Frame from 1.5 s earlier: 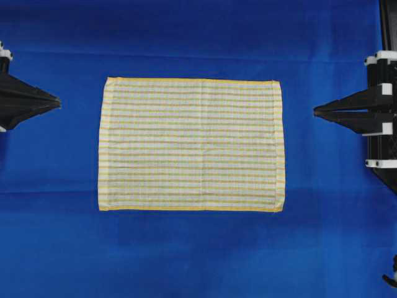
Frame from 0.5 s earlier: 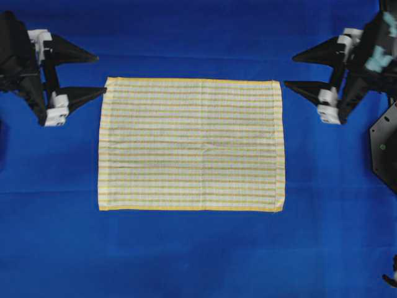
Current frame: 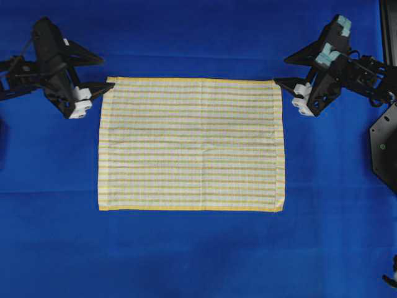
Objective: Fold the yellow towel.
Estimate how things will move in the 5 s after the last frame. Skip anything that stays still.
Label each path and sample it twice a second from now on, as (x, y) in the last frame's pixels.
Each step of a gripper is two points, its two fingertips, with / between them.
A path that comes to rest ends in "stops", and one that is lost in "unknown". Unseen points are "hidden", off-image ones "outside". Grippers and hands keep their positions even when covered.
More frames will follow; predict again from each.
yellow checked towel: (192, 145) (192, 144) (192, 143) (192, 139) (192, 141) (192, 151) (192, 163) (192, 170) stops
robot's left gripper: (101, 61)/(113, 87) (108, 65)/(119, 87) (114, 79)/(115, 82) (110, 75)/(112, 78) (108, 79)/(109, 83) (103, 114)/(104, 118) (102, 155)/(102, 159) (105, 168)/(104, 172) (107, 176)/(106, 180) (108, 162)/(104, 194) (109, 122)/(111, 152)
robot's right gripper: (274, 80)/(289, 58) (269, 85)/(285, 65) (270, 80)/(273, 76) (272, 71)/(275, 67) (276, 76)/(279, 72) (281, 113)/(284, 108) (281, 152)/(282, 146) (277, 166)/(278, 160) (274, 175)/(275, 169) (273, 192)/(277, 157) (273, 151)/(283, 122)

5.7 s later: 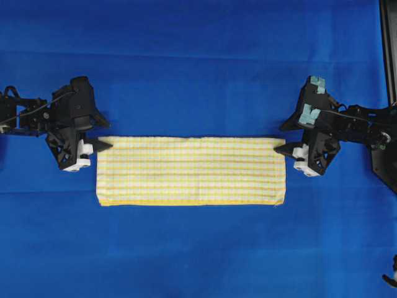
yellow checked towel: (192, 171) (192, 171) (192, 165) (195, 149) (200, 131) (211, 113) (226, 118) (229, 118) (215, 119) (206, 122) (203, 123)
robot's left gripper: (105, 125)/(108, 147) (110, 143)/(110, 147) (111, 138)/(111, 142) (111, 139)/(111, 143) (124, 176)/(123, 180) (168, 197)/(167, 202) (228, 209)/(228, 214) (233, 209)/(233, 214) (214, 201)/(214, 206) (195, 203)/(195, 207) (189, 204)/(188, 209)
robot's right gripper: (274, 150)/(284, 126) (278, 142)/(280, 137) (278, 138)/(279, 132) (283, 126)/(284, 120) (261, 69)/(264, 64) (245, 26)/(249, 22) (235, 11)/(239, 6) (235, 12)/(239, 7) (218, 14)/(222, 9) (194, 18)/(197, 13) (190, 23)/(194, 18)

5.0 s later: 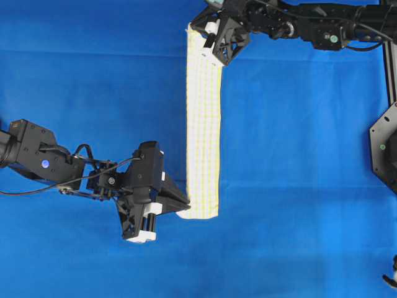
yellow checked towel: (203, 123) (194, 126) (185, 129) (185, 129) (185, 129) (185, 129) (185, 128) (186, 124) (187, 120) (186, 125) (185, 144)
robot's left gripper: (189, 204)/(188, 209) (185, 197)/(183, 223) (159, 154)/(158, 179) (133, 90)/(137, 113) (140, 61)/(148, 84) (152, 32)/(166, 56) (154, 30)/(168, 51) (161, 40)/(163, 43) (163, 32)/(165, 36) (162, 42)/(164, 46) (155, 114)/(157, 118)
robot's right gripper: (190, 23)/(194, 18) (179, 36)/(196, 10) (213, 47)/(229, 18) (233, 71)/(248, 42) (230, 54)/(249, 30) (211, 50)/(233, 32) (211, 52)/(234, 37) (217, 48)/(222, 45) (215, 39)/(220, 36) (214, 45)/(219, 42) (215, 105)/(219, 101)

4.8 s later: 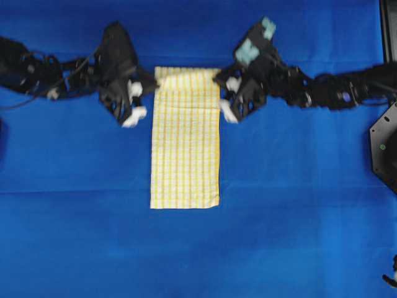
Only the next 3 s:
yellow checked towel: (185, 136) (185, 154) (185, 160) stops
robot's left gripper: (157, 84)/(158, 88) (156, 153)/(157, 158) (153, 177)/(154, 182) (153, 181)/(153, 186) (154, 172)/(154, 191) (141, 161)/(140, 189) (87, 128)/(82, 159)
robot's right gripper: (214, 80)/(218, 76) (214, 133)/(217, 128) (214, 160)/(217, 154) (214, 165)/(217, 159) (209, 173)/(219, 155) (217, 172)/(229, 140) (282, 149)/(286, 111)

